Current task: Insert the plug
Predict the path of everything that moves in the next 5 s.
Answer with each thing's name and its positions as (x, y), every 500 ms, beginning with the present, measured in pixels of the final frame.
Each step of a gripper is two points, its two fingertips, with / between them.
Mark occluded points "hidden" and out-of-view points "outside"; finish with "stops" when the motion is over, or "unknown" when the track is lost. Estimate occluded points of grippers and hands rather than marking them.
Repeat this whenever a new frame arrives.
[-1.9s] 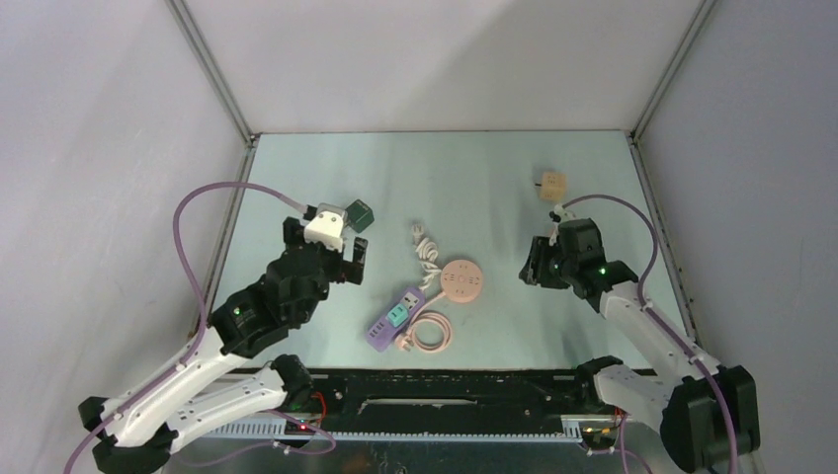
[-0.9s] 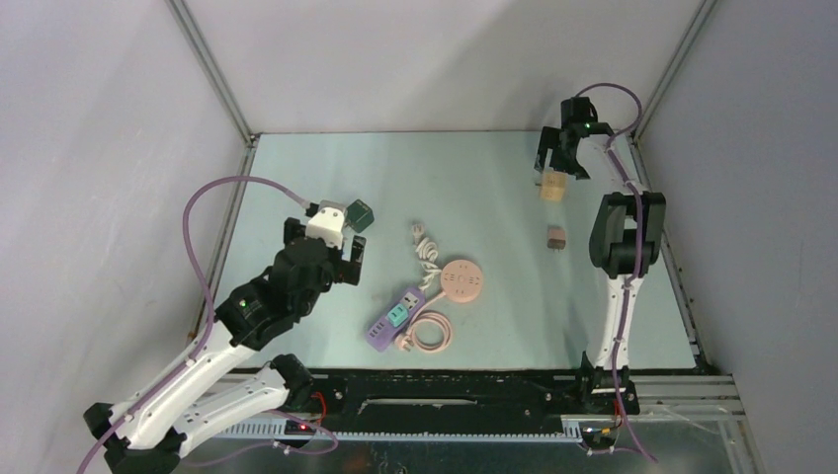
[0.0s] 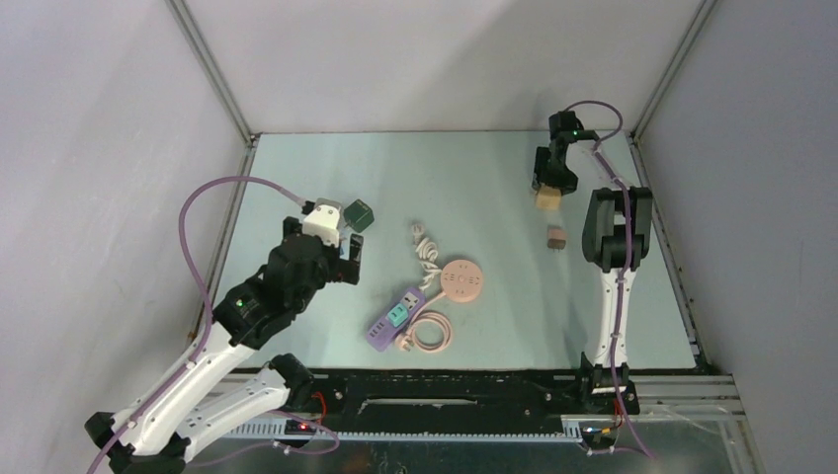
orange cube plug adapter: (549, 196) (516, 248) (503, 287) (508, 296) (509, 297) (509, 297) (511, 298) (507, 296) (478, 270) (459, 268) (447, 271)
robot's left gripper: (317, 240)/(358, 250) (337, 246)/(375, 258) (360, 250)/(395, 262) (389, 256)/(419, 273) (449, 271)/(468, 300) (499, 273)/(504, 307) (509, 288)/(511, 312) (506, 289)/(507, 311) (472, 247)/(479, 271) (455, 272)/(460, 296) (447, 266)/(455, 290)
robot's right gripper: (539, 191)/(559, 193) (477, 246)/(496, 237) (486, 283)/(506, 271) (504, 270)/(538, 265) (523, 265)/(554, 272) (535, 263)/(566, 275) (556, 257)/(586, 274) (553, 259)/(583, 275) (534, 259)/(562, 270) (475, 278)/(498, 278) (447, 277)/(467, 277)

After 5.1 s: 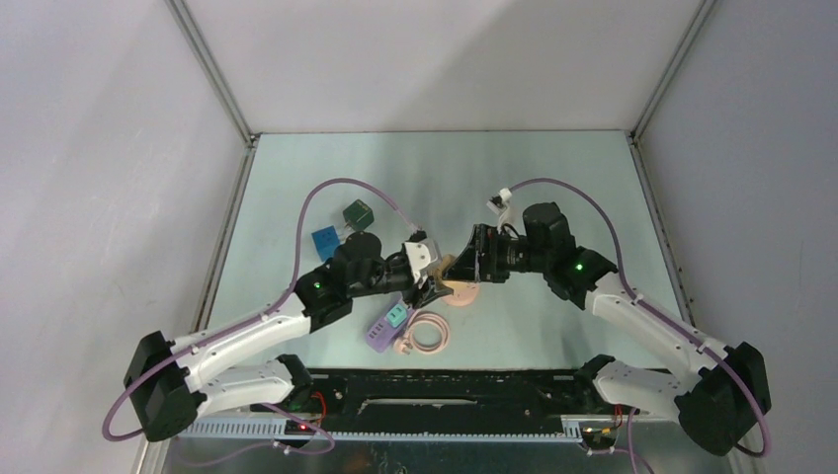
orange cube plug adapter: (446, 270) (452, 280) (470, 274) (501, 271) (489, 294) (496, 283) (513, 280) (523, 274) (520, 279) (519, 281) (518, 286)
round pink socket hub: (458, 284) (458, 284) (458, 284) (458, 284) (458, 284) (458, 284) (458, 284) (458, 284) (462, 288) (468, 294) (471, 299)
bundled white cord with plug: (426, 253) (426, 253) (426, 253) (426, 253) (426, 253) (426, 253) (426, 253) (426, 253) (433, 256) (447, 261) (456, 264)
robot's left gripper: (445, 265)/(453, 289) (444, 269)/(451, 294) (434, 248)/(454, 285) (410, 236)/(440, 260) (401, 240)/(433, 260) (394, 243)/(427, 262) (409, 246)/(439, 265) (425, 241)/(453, 258) (410, 243)/(436, 249) (452, 246)/(458, 248) (508, 265)/(512, 268)
robot's right gripper: (443, 275)/(460, 275) (440, 275)/(452, 277) (463, 266)/(477, 269) (499, 264)/(510, 267) (489, 289)/(493, 281) (493, 278)/(506, 275) (509, 276)/(527, 273) (522, 267)/(541, 263) (516, 275)/(533, 269) stops

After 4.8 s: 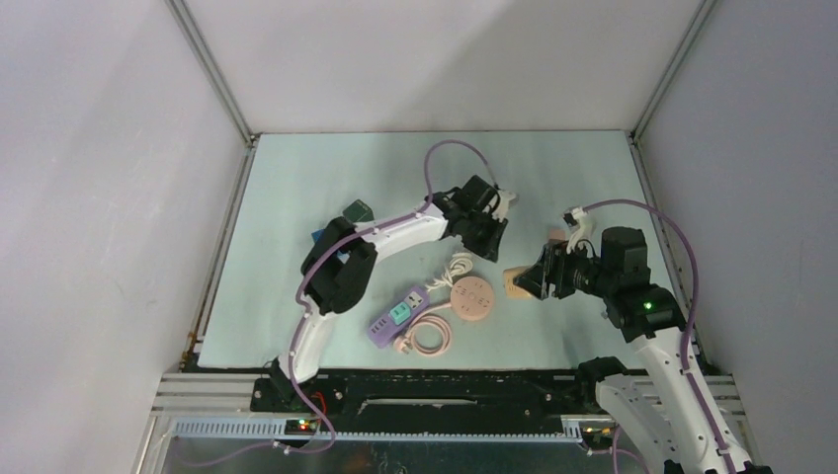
orange cube plug adapter: (519, 283) (513, 290) (497, 292) (448, 279) (422, 277) (420, 286) (418, 292) stops
robot's left gripper: (493, 257)/(497, 259) (485, 258)/(501, 269) (407, 235)/(428, 244) (346, 245)/(377, 255) (293, 250)/(334, 254) stops
robot's right gripper: (517, 278)/(533, 273) (511, 286)/(528, 279) (492, 287)/(509, 279) (437, 267)/(452, 257) (406, 277)/(421, 264) (410, 286)/(426, 272) (407, 290)/(423, 276) (407, 294)/(423, 280) stops

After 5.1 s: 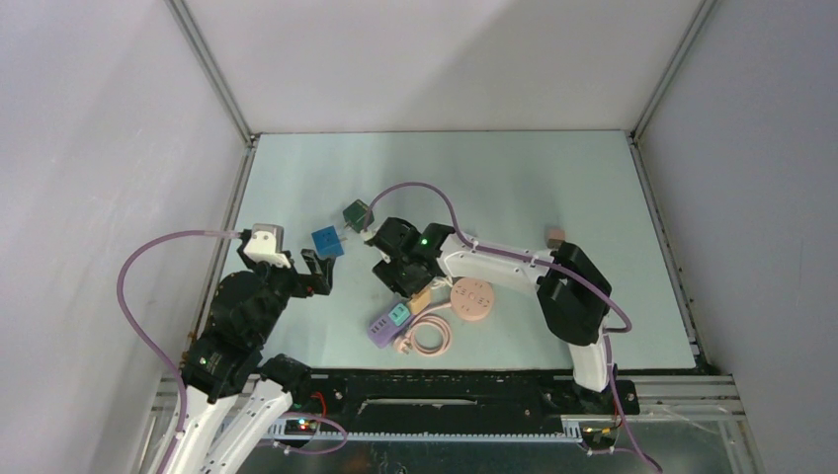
robot's left gripper: (292, 251)/(332, 254) (293, 251)/(333, 254) (294, 251)/(334, 254) (294, 251)/(334, 255) (294, 251)/(334, 255) (294, 251)/(334, 255) (295, 251)/(335, 255) (296, 251)/(335, 255) (296, 251)/(336, 255) (325, 258)/(360, 265) (377, 297)/(399, 305)
robot's right gripper: (404, 298)/(420, 282) (404, 298)/(420, 283) (403, 298)/(420, 283) (403, 297)/(420, 283) (409, 300)/(427, 285) (402, 299)/(430, 278) (411, 286)/(418, 281) (415, 292)/(416, 292) (410, 298)/(410, 298) (414, 305)/(427, 296) (421, 294)/(442, 284)

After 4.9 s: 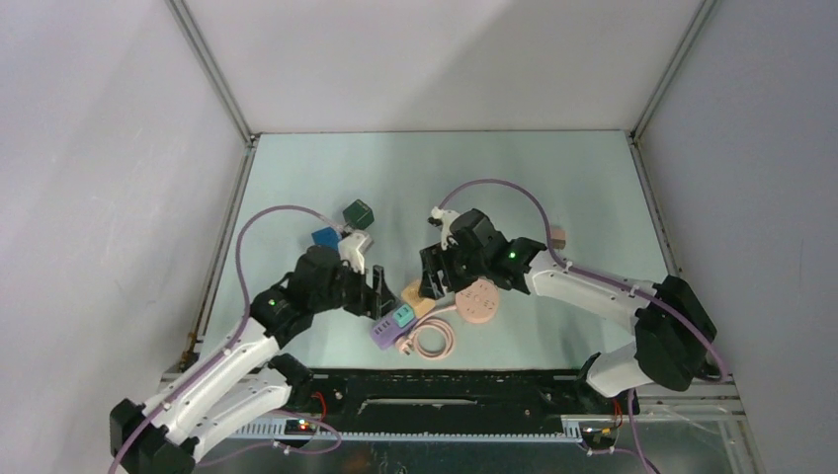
robot's left gripper: (376, 294)/(399, 302) (382, 304)/(400, 310) (394, 303)/(403, 305) (402, 307)/(407, 308) (395, 305)/(401, 306) (383, 300)/(403, 305) (395, 297)/(411, 302) (401, 295)/(412, 297) (387, 284)/(413, 292) (349, 233)/(384, 232) (300, 245)/(332, 231)
robot's right gripper: (420, 293)/(440, 283) (418, 295)/(433, 289) (419, 294)/(429, 290) (420, 293)/(429, 290) (418, 294)/(427, 290) (419, 297)/(427, 294) (420, 299)/(427, 296) (421, 300)/(428, 297) (424, 305)/(443, 295) (456, 266)/(487, 254) (481, 276)/(514, 267)

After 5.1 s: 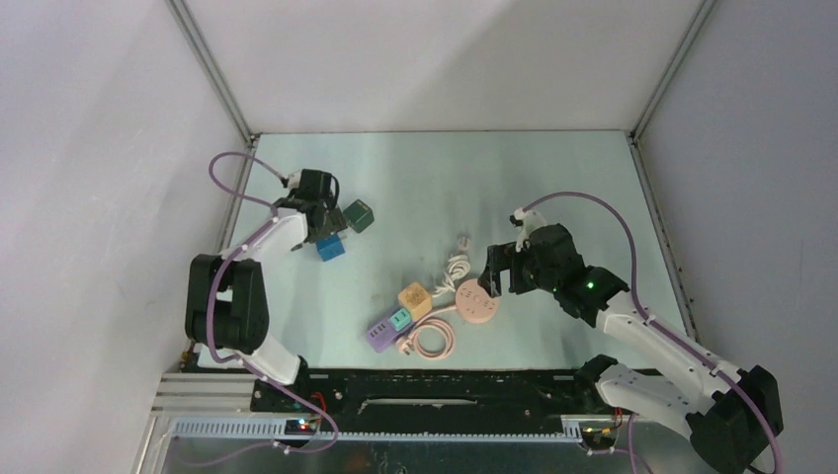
blue cube plug adapter: (330, 245) (331, 243) (333, 243) (349, 259) (375, 287) (399, 312) (410, 326) (415, 333) (421, 330) (443, 296) (480, 287)
robot's left gripper: (302, 242)/(333, 229) (313, 240)/(340, 227) (319, 238)/(338, 229) (339, 226)/(361, 224) (357, 235)/(375, 254) (399, 305)/(393, 330) (409, 320)/(400, 340) (414, 332)/(404, 350) (414, 334)/(403, 352) (415, 293)/(407, 338) (396, 262)/(412, 303)
robot's right gripper: (480, 280)/(512, 271) (477, 287)/(508, 278) (476, 288)/(507, 279) (472, 285)/(501, 276) (470, 277)/(494, 267) (454, 286)/(465, 272) (427, 323)/(423, 299) (423, 349)/(409, 318) (418, 351)/(409, 330) (435, 311)/(439, 291) (475, 294)/(489, 279)

